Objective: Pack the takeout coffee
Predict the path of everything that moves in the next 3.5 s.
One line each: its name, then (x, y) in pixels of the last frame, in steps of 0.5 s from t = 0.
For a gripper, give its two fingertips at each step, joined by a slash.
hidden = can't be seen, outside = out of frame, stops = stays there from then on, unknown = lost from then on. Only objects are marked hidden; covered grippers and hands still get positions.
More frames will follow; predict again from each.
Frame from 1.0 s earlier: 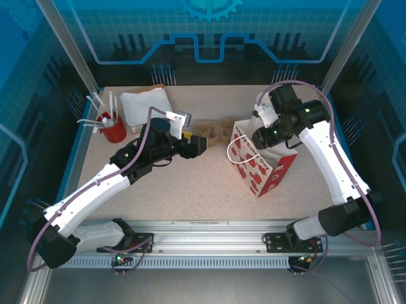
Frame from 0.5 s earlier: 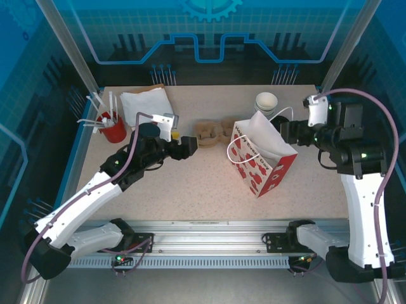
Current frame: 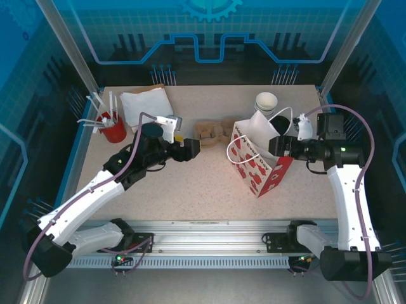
red and white paper bag: (261, 156) (253, 156) (247, 156) stops
robot's left gripper: (183, 138)/(199, 142) (185, 140)/(201, 143) (186, 141)/(202, 144) (177, 135)/(194, 138) (121, 140)/(144, 134) (124, 147)/(146, 143) (128, 142)/(149, 140) (129, 142)/(150, 140)
robot's right gripper: (270, 146)/(288, 148) (261, 145)/(275, 149) (253, 146)/(266, 149) (294, 114)/(314, 120) (285, 134)/(307, 136) (269, 139)/(291, 138) (266, 143)/(287, 141) (266, 142)/(287, 140)

